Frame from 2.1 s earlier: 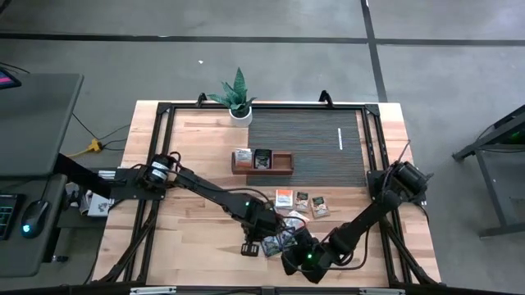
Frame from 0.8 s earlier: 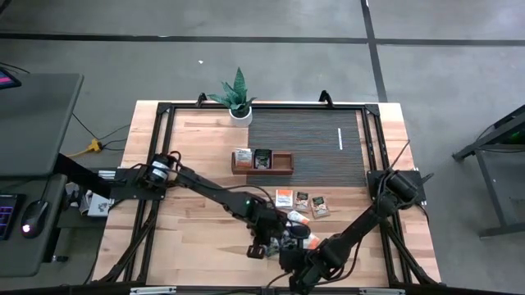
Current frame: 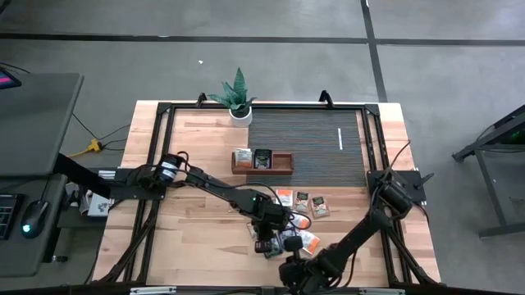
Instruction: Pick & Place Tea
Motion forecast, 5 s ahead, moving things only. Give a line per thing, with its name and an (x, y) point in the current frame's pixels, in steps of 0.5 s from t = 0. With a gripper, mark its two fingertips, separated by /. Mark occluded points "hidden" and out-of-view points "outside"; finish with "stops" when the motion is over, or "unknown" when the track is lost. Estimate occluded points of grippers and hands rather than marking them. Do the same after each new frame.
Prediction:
white and orange tea packet: (308, 241) (308, 240) (308, 240) (308, 239) (308, 238) (309, 237) (312, 236) (315, 235) (317, 234) hidden (317, 234)
dark blue tea packet: (287, 238) (287, 238) (287, 238) hidden hidden hidden hidden hidden hidden hidden (298, 239)
robot's left gripper: (270, 240)/(270, 240) (272, 241)/(272, 241) (273, 240)/(273, 240) (273, 241)/(273, 241) (273, 241)/(273, 241) (273, 242)/(273, 242) (276, 234)/(276, 234) (276, 209)/(276, 209) (258, 181)/(258, 181) (242, 169)/(242, 169) (245, 151)/(245, 152)
robot's right gripper: (283, 267)/(283, 267) (280, 265)/(278, 256) (281, 262)/(279, 253) (280, 253)/(279, 246) (279, 249)/(278, 242) (279, 246)/(279, 246) (279, 246)/(279, 246) (279, 244)/(279, 244) (282, 238)/(282, 238) (278, 212)/(278, 212) (266, 176)/(266, 176)

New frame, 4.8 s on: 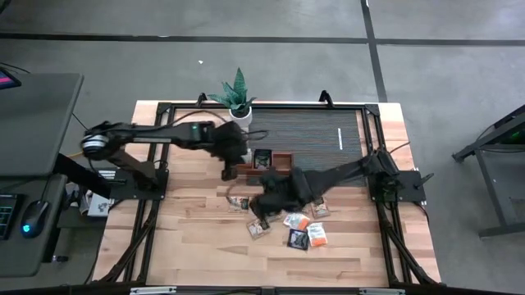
robot's left gripper: (245, 162)/(245, 162) (238, 138)/(238, 138) (240, 145)/(240, 145) (246, 157)/(247, 163) (257, 169)/(257, 178) (267, 180)/(267, 187) (277, 182)/(277, 186) (284, 178)/(283, 180) stops
robot's right gripper: (270, 189)/(271, 189) (265, 163)/(265, 163) (261, 165)/(261, 165) (266, 169)/(266, 169) (273, 173)/(273, 173) (287, 179)/(287, 179) (291, 181)/(291, 181) (291, 182)/(291, 182) (291, 183)/(291, 183) (285, 187)/(285, 187) (284, 190)/(284, 190)

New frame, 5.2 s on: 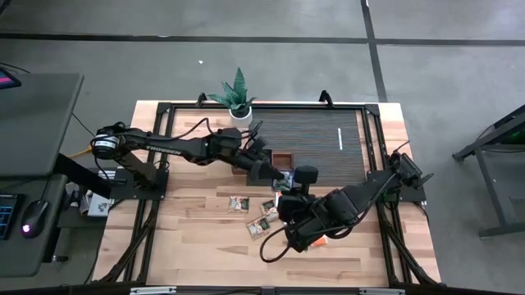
dark blue tea packet: (283, 179) (284, 177) (275, 163) (263, 147) (254, 136) (248, 134) (244, 133) (244, 132) (245, 133) (251, 142) (260, 147)
robot's left gripper: (285, 176)/(285, 176) (285, 174)/(285, 174) (287, 160)/(287, 160) (276, 136)/(276, 136) (242, 128)/(242, 128) (240, 129)/(240, 129) (240, 129)/(240, 129) (240, 129)/(240, 129) (240, 129)/(240, 130) (239, 124)/(238, 126) (232, 120)/(226, 127)
robot's right gripper: (284, 192)/(284, 192) (285, 197)/(285, 196) (284, 199)/(291, 192) (276, 216)/(282, 211) (264, 195)/(270, 191) (243, 170)/(248, 165) (243, 148)/(249, 143) (241, 144)/(246, 140) (244, 142)/(244, 142) (250, 146)/(250, 146) (274, 157)/(274, 157)

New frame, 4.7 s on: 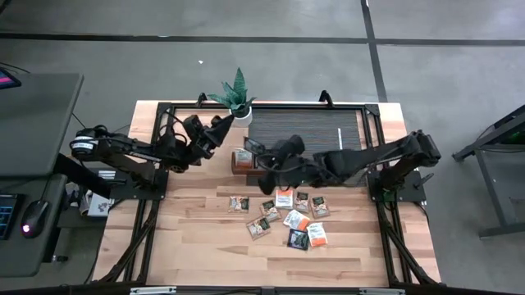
dark blue tea packet: (254, 147) (264, 147) (274, 146) (267, 150) (261, 154) (260, 157) stops
robot's left gripper: (233, 115)/(230, 120) (239, 134)/(233, 141) (250, 171)/(245, 176) (241, 198)/(238, 202) (227, 196)/(223, 202) (220, 190)/(216, 196) (220, 188)/(217, 194) (222, 186)/(219, 192) stops
robot's right gripper: (260, 154)/(260, 154) (280, 151)/(280, 151) (284, 147)/(284, 146) (274, 148)/(274, 148) (276, 153)/(276, 153) (270, 155)/(270, 155) stops

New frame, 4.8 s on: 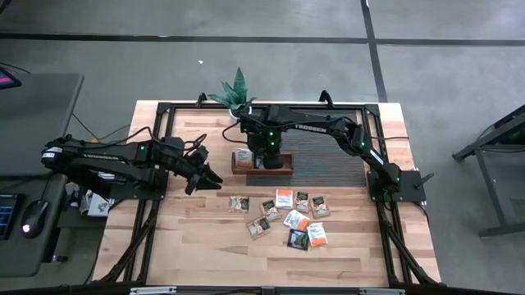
robot's left gripper: (222, 182)/(221, 188) (217, 186)/(218, 192) (224, 203)/(226, 210) (228, 200)/(229, 207) (228, 199)/(229, 207) (230, 201)/(230, 209) (232, 201)/(233, 209) (232, 200)/(234, 208) (233, 200)/(235, 208) (233, 200)/(235, 208) (229, 202)/(231, 210)
robot's right gripper: (271, 158)/(271, 154) (266, 166)/(266, 165) (259, 175)/(259, 175) (263, 170)/(263, 170) (281, 167)/(281, 167) (268, 199)/(268, 199) (253, 210)/(254, 208) (247, 206)/(254, 204) (245, 206)/(251, 205) stops

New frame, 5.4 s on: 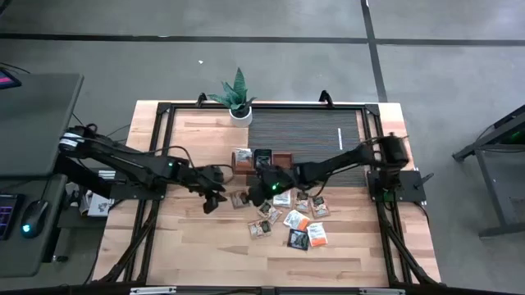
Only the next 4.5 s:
beige tea packet: (240, 199) (262, 160) (276, 143) (278, 136) hidden hidden hidden hidden hidden hidden
robot's right gripper: (246, 198)/(246, 198) (271, 161)/(271, 161) (291, 130)/(291, 130) (281, 140)/(281, 140) (283, 140)/(283, 140) (282, 144)/(282, 144) (283, 146)/(283, 146) (285, 153)/(285, 153) (287, 157)/(287, 154) (281, 175)/(281, 167)

